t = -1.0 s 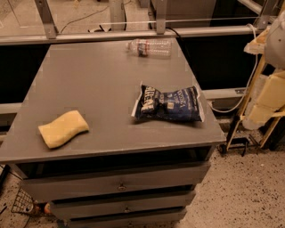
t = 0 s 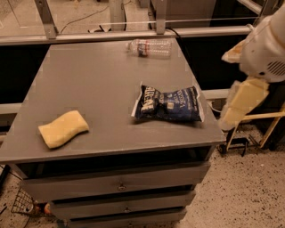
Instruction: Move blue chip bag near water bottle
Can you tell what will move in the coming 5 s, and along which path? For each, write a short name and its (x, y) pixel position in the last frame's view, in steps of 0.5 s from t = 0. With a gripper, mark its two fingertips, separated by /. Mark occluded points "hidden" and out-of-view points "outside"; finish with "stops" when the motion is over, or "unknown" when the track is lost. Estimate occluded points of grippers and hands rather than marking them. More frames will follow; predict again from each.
blue chip bag: (168, 105) (168, 105) (168, 105) (168, 105) (168, 105) (166, 106) (170, 101) (197, 85) (224, 69) (215, 63) (205, 57)
robot gripper: (224, 126)/(224, 58) (195, 124)/(196, 65) (174, 124)/(174, 70) (170, 125)/(171, 79) (167, 123)/(168, 91) (167, 112)/(167, 96) (171, 100)/(173, 90) (199, 82)/(202, 73) (227, 65)/(231, 57) (216, 58)/(220, 50) (206, 52)/(209, 44)

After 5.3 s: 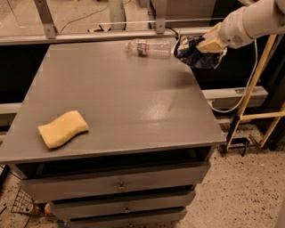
blue chip bag: (199, 53) (188, 54) (182, 55) (177, 56) (173, 57) (171, 59) (169, 60) (166, 61) (163, 63) stops
robot gripper: (199, 47)/(202, 40) (188, 49)/(191, 42) (181, 50)/(185, 43) (177, 51)/(180, 43) (173, 52)/(177, 44) (171, 54)/(175, 46) (169, 56)/(173, 47) (167, 65)/(170, 45) (168, 75)/(174, 36) (171, 75)/(176, 36) (184, 71)/(193, 30)

